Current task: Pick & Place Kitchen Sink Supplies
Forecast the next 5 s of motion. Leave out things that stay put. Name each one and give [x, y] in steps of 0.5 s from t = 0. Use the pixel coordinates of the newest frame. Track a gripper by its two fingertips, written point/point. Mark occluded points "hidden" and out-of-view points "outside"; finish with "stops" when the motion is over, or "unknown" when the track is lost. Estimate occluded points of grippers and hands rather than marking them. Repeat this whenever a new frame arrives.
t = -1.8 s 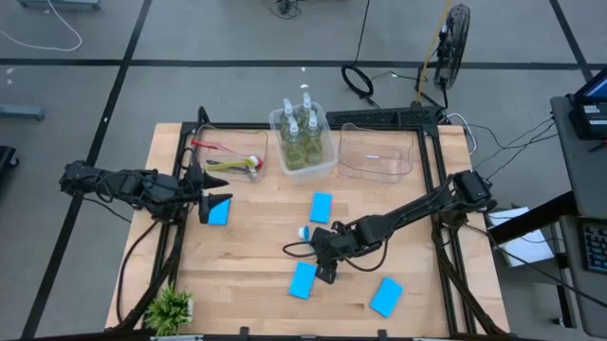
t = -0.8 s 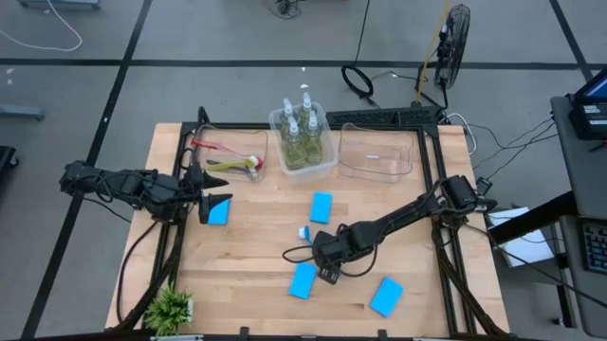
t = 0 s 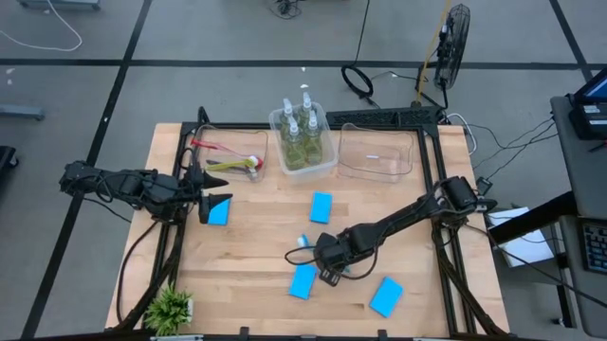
blue dish brush: [320, 254] [301, 236] [283, 204] [273, 186] [272, 189] [270, 188] [267, 188] [262, 185] [251, 172] [240, 159] [232, 150]
robot's left gripper: [231, 183]/[233, 195] [235, 194]/[234, 206] [250, 200]/[244, 214] [270, 200]/[265, 213] [286, 195]/[282, 208] [287, 197]/[286, 203] [287, 201]/[287, 202] [276, 191]/[276, 192] [248, 177]/[248, 178] [229, 158]/[229, 159] [223, 149]/[223, 150]
robot's right gripper: [332, 262]/[333, 261] [311, 250]/[312, 249] [281, 212]/[281, 211] [277, 202]/[277, 202] [277, 206]/[277, 205] [277, 207]/[278, 207] [277, 208]/[278, 206] [280, 214]/[282, 207] [286, 223]/[287, 214] [295, 206]/[296, 196] [325, 200]/[325, 191]

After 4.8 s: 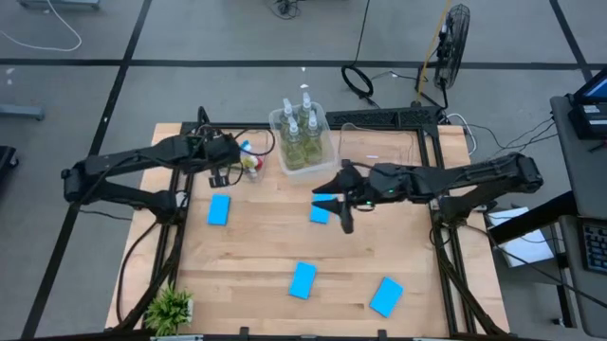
robot's left gripper: [226, 153]/[226, 154] [224, 148]/[224, 149] [225, 149]/[224, 150] [225, 150]/[224, 150] [226, 154]/[226, 155] [225, 150]/[225, 157] [217, 133]/[219, 148] [223, 137]/[231, 152] [229, 181]/[240, 192] [221, 202]/[236, 208] [221, 207]/[236, 213]
robot's right gripper: [311, 202]/[312, 192] [348, 196]/[346, 187] [366, 204]/[364, 195] stops

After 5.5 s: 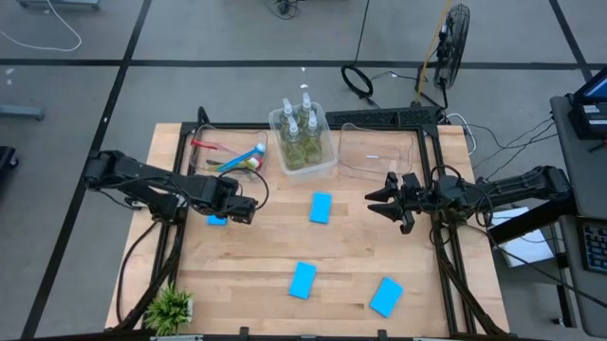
blue sponge: [219, 210] [219, 210] [219, 210] [222, 212] [224, 212] [252, 226] [285, 225] [321, 213] [333, 188] [342, 175] [343, 170]
robot's left gripper: [219, 208]/[235, 213] [212, 210]/[228, 213] [214, 210]/[230, 211] [221, 210]/[235, 212] [232, 210]/[234, 210] [245, 225]/[245, 226] [288, 239]/[288, 239] [328, 222]/[328, 222] [337, 189]/[337, 190] [352, 182]/[352, 182] [345, 179]/[346, 179]
robot's right gripper: [367, 206]/[365, 198] [368, 205]/[365, 198] [371, 200]/[368, 192] [372, 200]/[368, 192] [372, 201]/[369, 194] [372, 201]/[369, 194] [373, 201]/[370, 193] [369, 205]/[366, 197] [368, 203]/[363, 189] [354, 192]/[353, 176] [353, 180]/[356, 165]

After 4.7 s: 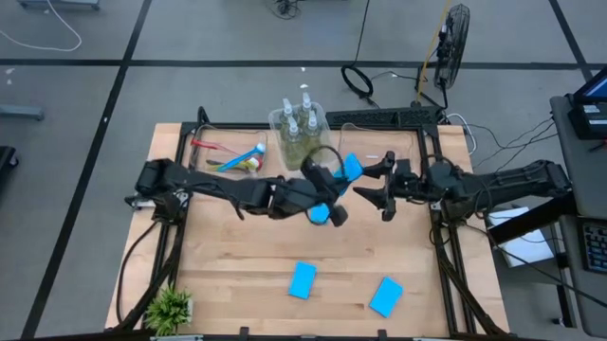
blue sponge: [346, 173] [341, 168] [339, 165] [342, 162] [347, 158] [367, 143] [377, 134] [371, 137] [368, 141] [363, 145] [357, 149]
robot's left gripper: [351, 181]/[351, 181] [344, 176]/[344, 176] [344, 174]/[344, 174] [342, 173]/[342, 174] [341, 174]/[345, 181] [332, 179]/[339, 194] [328, 190]/[334, 203] [322, 201]/[326, 212] [315, 200]/[319, 213] [290, 199]/[295, 213] [270, 200]/[273, 214]
robot's right gripper: [353, 188]/[354, 171] [351, 176]/[354, 162] [343, 168]/[347, 158] [344, 161]/[345, 160] [353, 155]/[353, 155] [386, 133]/[386, 133] [381, 131]/[381, 131] [374, 133]/[374, 133] [368, 138]/[368, 138] [365, 140]/[365, 140] [357, 142]/[358, 142]

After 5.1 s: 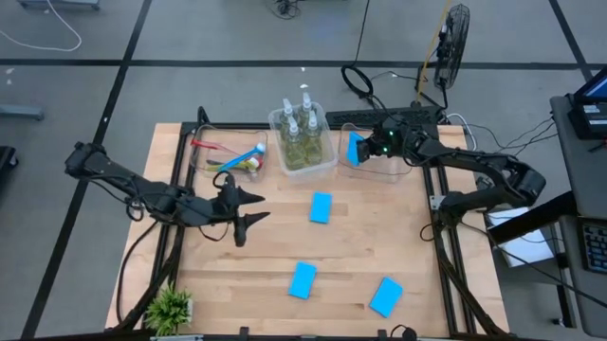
robot's left gripper: [267, 199]/[271, 213] [261, 199]/[265, 213] [261, 199]/[264, 213] [261, 200]/[264, 213] [260, 205]/[263, 218] [260, 205]/[263, 218] [260, 205]/[263, 218] [259, 205]/[262, 218] [264, 213]/[267, 225] [274, 223]/[276, 236] [277, 236]/[278, 248]
robot's right gripper: [357, 142]/[357, 142] [352, 145]/[352, 145] [351, 146]/[352, 145] [349, 147]/[354, 145] [348, 149]/[354, 146] [351, 148]/[359, 143] [351, 149]/[357, 145] [352, 162]/[353, 156] [354, 186]/[352, 178] [352, 220]/[350, 212] [367, 247]/[366, 239]

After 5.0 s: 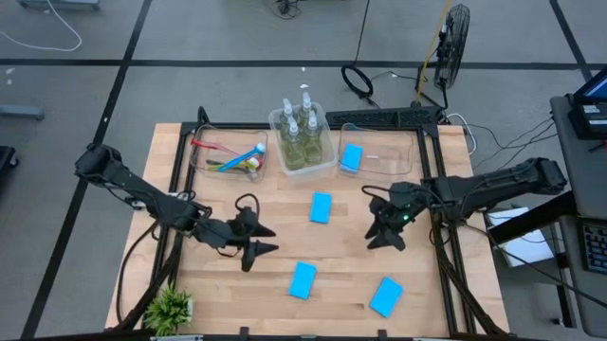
blue sponge: [303, 280] [303, 280] [303, 280] [303, 280] [303, 280] [303, 280] [303, 280] [303, 280] [310, 280] [322, 278] [348, 252]
robot's left gripper: [277, 236]/[278, 248] [288, 261]/[290, 274] [292, 280]/[298, 289] [303, 274]/[309, 281] [297, 278]/[306, 282] [289, 272]/[299, 276] [294, 263]/[304, 267] [291, 274]/[302, 277] [296, 274]/[297, 275] [316, 274]/[316, 274] [344, 248]/[344, 248]
robot's right gripper: [367, 247]/[366, 239] [368, 241]/[364, 231] [380, 229]/[375, 217] [386, 230]/[381, 218] [392, 228]/[386, 215] [395, 226]/[388, 213] [395, 226]/[388, 213] [395, 226]/[388, 213] [389, 216]/[385, 202] stops

